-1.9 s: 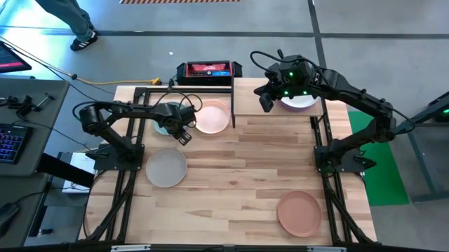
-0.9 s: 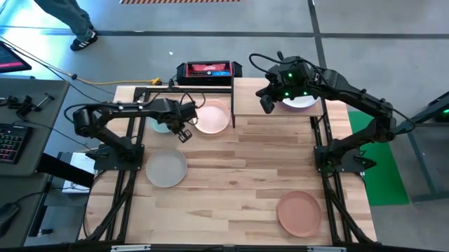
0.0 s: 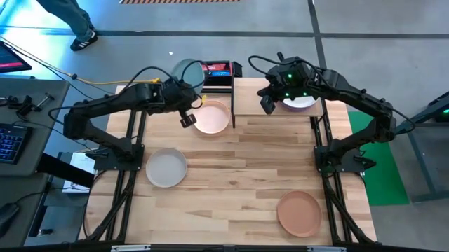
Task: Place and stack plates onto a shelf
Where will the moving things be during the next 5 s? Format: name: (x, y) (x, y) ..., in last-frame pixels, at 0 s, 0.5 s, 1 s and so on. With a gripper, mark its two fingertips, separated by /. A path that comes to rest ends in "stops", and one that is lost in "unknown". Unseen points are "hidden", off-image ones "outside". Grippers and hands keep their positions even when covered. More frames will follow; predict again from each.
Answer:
teal plate: (188, 78) (187, 75) (188, 76) (191, 77) (193, 79) (200, 89) (207, 102) (208, 109) (209, 112) stops
robot's left gripper: (192, 101)/(192, 101) (192, 98)/(192, 98) (192, 98)/(192, 98) (194, 101)/(194, 101) (195, 103)/(195, 103) (198, 113)/(198, 113) (200, 125)/(200, 125) (200, 131)/(200, 131) (200, 133)/(200, 133) stops
robot's right gripper: (258, 93)/(258, 93) (257, 93)/(257, 93) (252, 105)/(252, 105) (257, 103)/(257, 103) (256, 110)/(256, 110) (254, 109)/(254, 109) (252, 118)/(252, 118) (249, 132)/(249, 132) (249, 136)/(249, 136) (248, 133)/(248, 133) (244, 139)/(249, 133)

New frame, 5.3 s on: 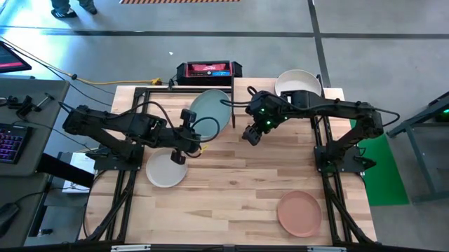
teal plate: (210, 113) (206, 109) (203, 123) (205, 126) (206, 126) (206, 126) (209, 125) (225, 102) (239, 87) (258, 82) (255, 87)
robot's left gripper: (200, 136)/(200, 136) (193, 128)/(193, 128) (189, 140)/(189, 140) (191, 142)/(191, 142) (192, 143)/(192, 143) (193, 141)/(193, 142) (193, 144)/(191, 148) (191, 131)/(190, 137) (190, 120)/(190, 126) (188, 112)/(189, 118) (186, 106)/(188, 112)
robot's right gripper: (243, 137)/(249, 131) (239, 133)/(245, 128) (234, 123)/(242, 120) (223, 121)/(231, 119) (223, 122)/(228, 121) (225, 121)/(225, 121) (227, 121)/(227, 121) (244, 101)/(244, 101) (259, 86)/(259, 86) (276, 79)/(276, 79) (272, 82)/(272, 82)

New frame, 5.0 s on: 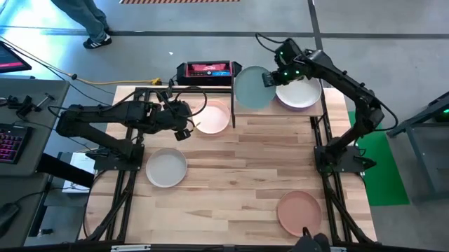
robot's right gripper: (272, 82)/(272, 82) (270, 84)/(270, 84) (271, 83)/(271, 83) (270, 83)/(273, 82) (263, 89)/(267, 88) (262, 95)/(265, 94) (267, 94)/(270, 93) (267, 94)/(270, 92) (263, 95)/(266, 93) (265, 95)/(269, 94) (269, 95)/(273, 94)

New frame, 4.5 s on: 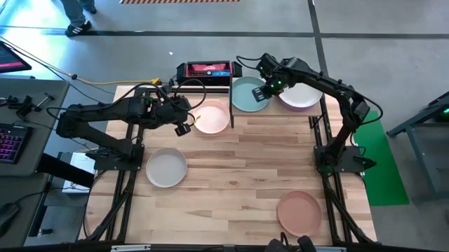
robot's left gripper: (184, 103)/(187, 108) (184, 103)/(187, 108) (184, 103)/(187, 108) (184, 103)/(187, 108) (184, 103)/(187, 109) (186, 112)/(188, 117) (180, 121)/(182, 126) (182, 132)/(183, 138) (182, 138)/(184, 143) (184, 138)/(187, 144) (187, 140)/(189, 145)
robot's right gripper: (265, 95)/(269, 94) (269, 95)/(273, 94) (263, 97)/(267, 95) (267, 97)/(271, 95) (266, 98)/(269, 96) (274, 125)/(276, 122) (281, 165)/(283, 161) (288, 189)/(290, 185) (289, 195)/(289, 190) (288, 195)/(287, 190) (286, 198)/(285, 194)

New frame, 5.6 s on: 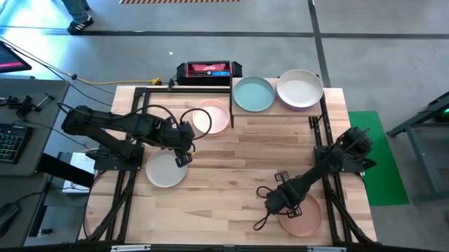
terracotta plate: (300, 213) (290, 208) (281, 202) (272, 197) (257, 169) (247, 128) (257, 80) (256, 79) (255, 85) (254, 90) (254, 91)
robot's left gripper: (187, 141)/(190, 146) (187, 141)/(190, 146) (187, 141)/(190, 146) (187, 141)/(190, 146) (187, 137)/(190, 143) (187, 124)/(189, 129) (188, 113)/(190, 118) stops
robot's right gripper: (286, 198)/(285, 194) (290, 195)/(290, 195) (286, 191)/(286, 191) (280, 177)/(280, 177) (272, 154)/(272, 154) (266, 121)/(266, 121) (277, 80)/(277, 80) (279, 75)/(279, 75) (275, 86)/(275, 86) stops

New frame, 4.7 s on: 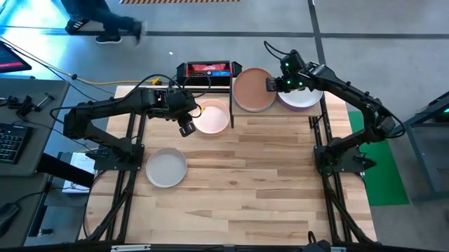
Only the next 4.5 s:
robot's left gripper: (189, 111)/(191, 116) (189, 111)/(191, 117) (189, 112)/(191, 117) (191, 119)/(192, 124) (197, 123)/(196, 128) (201, 128)/(200, 133) (202, 128)/(201, 133) (203, 129)/(201, 133) (202, 131)/(202, 132) (198, 130)/(198, 130)
robot's right gripper: (274, 87)/(274, 87) (272, 87)/(275, 87) (273, 80)/(276, 80) (269, 92)/(272, 91) (266, 100)/(269, 99) (267, 101)/(269, 100) stops

